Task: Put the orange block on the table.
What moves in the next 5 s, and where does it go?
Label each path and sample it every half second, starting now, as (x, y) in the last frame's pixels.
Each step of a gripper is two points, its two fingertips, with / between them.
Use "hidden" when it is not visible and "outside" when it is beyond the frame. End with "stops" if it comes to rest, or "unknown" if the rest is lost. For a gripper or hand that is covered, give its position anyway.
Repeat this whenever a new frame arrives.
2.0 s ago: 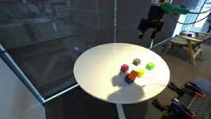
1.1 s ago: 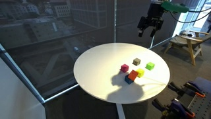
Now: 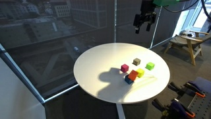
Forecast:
gripper: (148, 32)/(138, 34) (142, 38)/(133, 40) (136, 42)/(128, 45) (133, 44)/(125, 47) (134, 45)/(125, 48) (134, 46)/(125, 49) (133, 50)/(125, 54) (134, 54)/(127, 59) (135, 60)/(128, 65) (137, 65)/(130, 70) (138, 67)/(131, 72)

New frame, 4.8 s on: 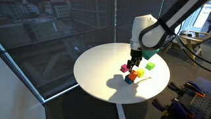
gripper: (137, 66)/(130, 72) (139, 67)/(132, 73) (138, 68)/(132, 73) (137, 68)/(130, 73) (136, 69)/(130, 74) (137, 70)/(131, 75) (137, 71)/(131, 75) (136, 72)/(132, 75) (137, 73)/(134, 76) (138, 72)/(135, 75) (137, 69)/(134, 72)

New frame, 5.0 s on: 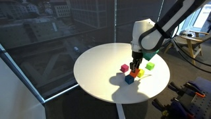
orange block: (135, 72) (133, 69) (132, 67) (129, 65) (126, 63) (125, 64) (123, 65) (121, 67) (120, 68) (120, 71) (119, 73)
gripper: (137, 69)/(134, 72) (136, 67)/(133, 70) (134, 63)/(131, 66) (131, 60)/(127, 63) (129, 60)/(125, 63) (128, 60)/(124, 63) (125, 62)/(121, 65) (123, 63)/(119, 66) (122, 65)/(118, 68) stops

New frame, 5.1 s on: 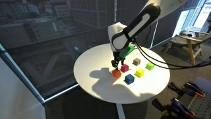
gripper: (123, 65)/(118, 69) (123, 63)/(117, 69) (123, 63)/(117, 68) (122, 61)/(116, 66) (124, 58)/(117, 63) (128, 56)/(121, 61) (131, 55)/(124, 59) (134, 54)/(127, 59) (137, 54)/(129, 58) (140, 53)/(131, 57) (140, 54)/(132, 57)

